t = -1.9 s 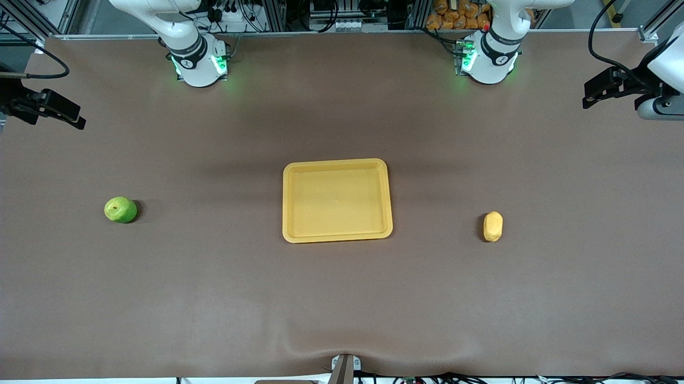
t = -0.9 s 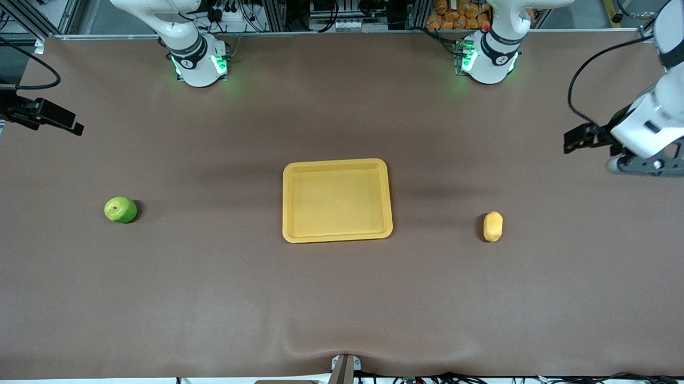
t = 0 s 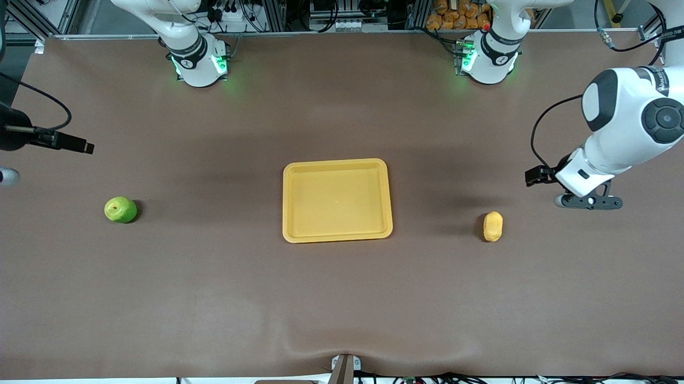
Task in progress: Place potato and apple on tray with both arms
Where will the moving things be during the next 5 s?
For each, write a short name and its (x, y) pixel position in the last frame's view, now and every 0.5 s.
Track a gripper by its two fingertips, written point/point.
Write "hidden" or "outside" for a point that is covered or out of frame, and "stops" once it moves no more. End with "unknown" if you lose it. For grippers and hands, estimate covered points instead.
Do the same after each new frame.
green apple: (121, 209) (121, 209) (121, 209) (121, 209) (121, 209) (121, 209) (121, 209) (121, 210) (122, 208) (122, 201) (125, 191)
yellow potato: (493, 226) (493, 226) (493, 226) (493, 226) (493, 226) (493, 227) (496, 228) (478, 224) (436, 212) hidden hidden
robot's left gripper: (530, 187)/(565, 188) (516, 191)/(548, 193) (505, 197)/(537, 201) (489, 213)/(520, 215) (482, 227)/(511, 230) (485, 232)/(501, 233) (494, 237)/(510, 235) (479, 233)/(494, 227) (436, 222)/(449, 213) (392, 205)/(406, 196) (376, 206)/(391, 198)
robot's right gripper: (56, 142)/(92, 149) (67, 156)/(99, 165) (72, 170)/(103, 180) (79, 183)/(107, 194) (83, 191)/(110, 202) (92, 200)/(117, 211) (102, 204)/(126, 215) (108, 205)/(131, 215) (111, 206)/(133, 214) (104, 199)/(127, 205) (115, 189)/(140, 192)

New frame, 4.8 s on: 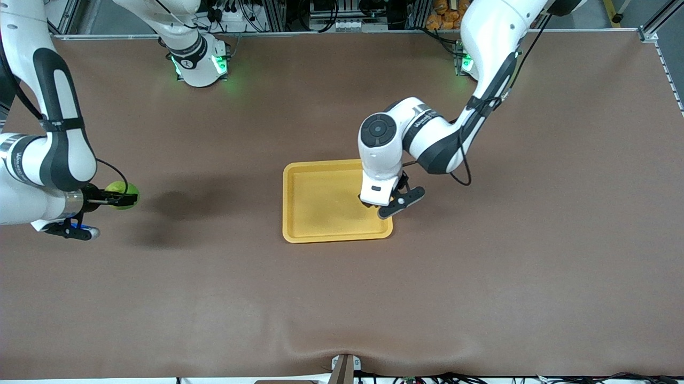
green apple: (122, 195) (130, 183) (137, 173) (156, 168) (191, 173) (226, 178) (252, 184) (277, 189) (292, 193) (300, 196) (303, 197)
robot's left gripper: (378, 205)/(392, 197) (370, 201)/(385, 194) (367, 200)/(381, 195) (359, 208)/(386, 197) (399, 214)/(430, 204) (442, 199)/(476, 196) (492, 184)/(528, 186) (524, 179)/(560, 182) (516, 179)/(551, 182) (522, 180)/(556, 182) (526, 187)/(562, 188)
robot's right gripper: (110, 193)/(135, 197) (118, 182)/(144, 184) (124, 167)/(152, 166) (144, 168)/(173, 169) (178, 170)/(207, 174) (218, 174)/(244, 182) (249, 180)/(273, 191) (272, 183)/(292, 198) (288, 187)/(305, 204) (296, 189)/(313, 206) (297, 189)/(314, 205)

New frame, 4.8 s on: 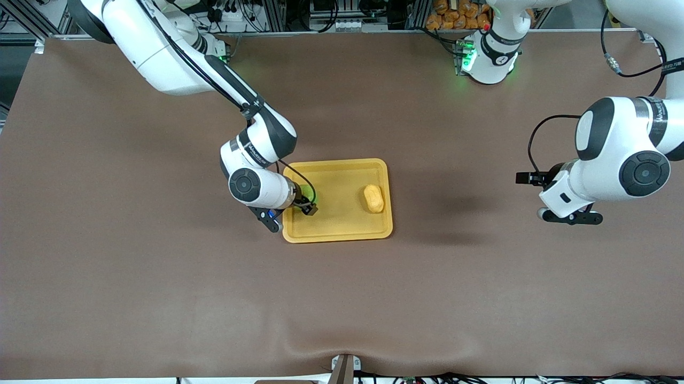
robot's left gripper: (523, 182)/(558, 183) (534, 192)/(570, 193) (551, 190)/(592, 191) (573, 143)/(619, 146) (568, 152)/(613, 157) (574, 143)/(622, 149) (577, 134)/(626, 140) (575, 132)/(624, 138) (577, 133)/(626, 138) (580, 134)/(629, 139) (577, 131)/(625, 136)
robot's right gripper: (297, 189)/(313, 205) (298, 190)/(315, 206) (297, 188)/(316, 206) (292, 188)/(313, 206) (280, 190)/(301, 211) (244, 185)/(267, 209) (201, 175)/(224, 203) (143, 173)/(175, 194) (86, 160)/(123, 175) (9, 120)/(54, 130) (23, 129)/(68, 138)

